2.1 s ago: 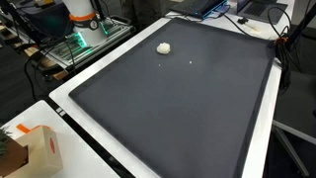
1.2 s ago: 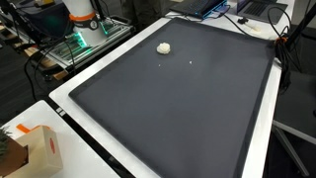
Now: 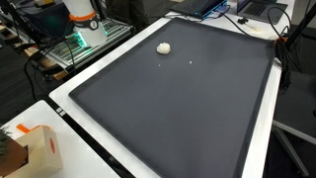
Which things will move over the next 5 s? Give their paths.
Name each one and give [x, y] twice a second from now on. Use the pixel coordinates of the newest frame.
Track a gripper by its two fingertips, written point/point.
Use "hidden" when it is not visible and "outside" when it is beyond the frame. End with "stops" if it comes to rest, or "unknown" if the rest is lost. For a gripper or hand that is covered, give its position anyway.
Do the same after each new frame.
thin wooden stick: hidden hidden hidden hidden [98, 33] [98, 33] [98, 33] [127, 33] hidden hidden hidden
gripper: outside outside outside outside [93, 27]/[96, 25] [93, 27]/[96, 25] [93, 27]/[96, 25] [123, 28]/[124, 25] [141, 41]/[143, 39] [146, 44]/[148, 42] [146, 47]/[148, 45]

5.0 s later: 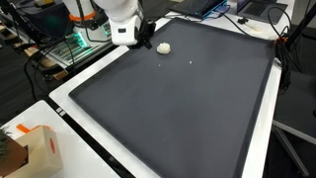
thin wooden stick: hidden hidden hidden hidden [163, 37] [164, 32] [165, 29] [166, 29] [167, 31] [169, 33] [170, 34]
gripper: [146, 47]/[148, 45] [146, 47]/[148, 46] [149, 46]/[152, 45] [156, 39]/[159, 38] [162, 31]/[165, 30] [164, 25]/[166, 25] [166, 21]/[168, 22] [168, 21]/[168, 22] [169, 23]/[169, 24] [171, 25]/[172, 26] [172, 27]/[172, 28]

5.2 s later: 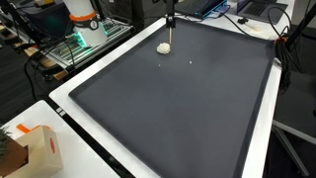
thin wooden stick: [170, 35] [170, 34] [172, 27] [170, 14] [168, 3] [166, 1] [163, 9] [158, 27] [159, 35] [161, 37] [163, 39]
gripper: [172, 27]/[172, 28] [172, 26]/[172, 27] [173, 19]/[173, 20] [172, 4]/[172, 4] outside outside outside [158, 20]/[158, 19] [159, 28]/[159, 27] [160, 29]/[160, 28] [164, 32]/[163, 31]

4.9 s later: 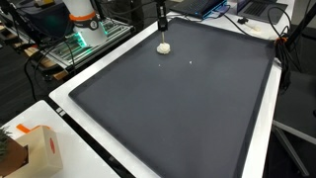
thin wooden stick: [163, 38] [163, 41] [163, 44] [164, 47] [165, 48] [166, 45] [169, 33] [171, 16] [172, 7] [171, 9] [171, 11]
gripper: [163, 31]/[163, 30] [163, 35]/[163, 33] [163, 38]/[163, 36] [164, 41]/[164, 39] [165, 42]/[165, 40] [166, 40]/[166, 38] [170, 24]/[169, 23] [172, 5]/[172, 4] outside [172, 3]/[172, 1] [169, 6]/[169, 4]

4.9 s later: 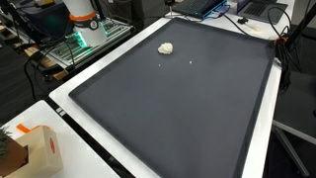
thin wooden stick: [170, 11] [173, 13] [175, 17] [176, 21] [178, 23] [180, 26] [182, 28] [184, 29] [181, 27] [176, 23] [170, 18]
gripper: [170, 6]/[170, 4] [171, 9]/[171, 7] [173, 14]/[173, 12] [173, 19]/[173, 16] [175, 23]/[175, 20] [177, 27]/[177, 24] [179, 28]/[179, 25] [180, 28]/[180, 26] [179, 24]/[179, 22] [174, 19]/[175, 17] [169, 13]/[169, 11]

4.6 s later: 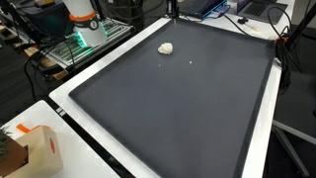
thin wooden stick: [175, 22] [169, 17] [168, 15] [174, 19] [181, 23] [177, 33] [170, 42] [165, 48] [162, 53] [159, 59] [155, 62]
gripper: [174, 18]/[174, 16] [168, 12]/[168, 10] [166, 6]/[165, 4] [169, 7]/[169, 5] [183, 14]/[183, 12] [177, 25]/[179, 24] [169, 34]/[171, 33] [167, 41]/[169, 41] [167, 48]/[169, 48] [163, 53]/[165, 54] [156, 55]/[158, 56]

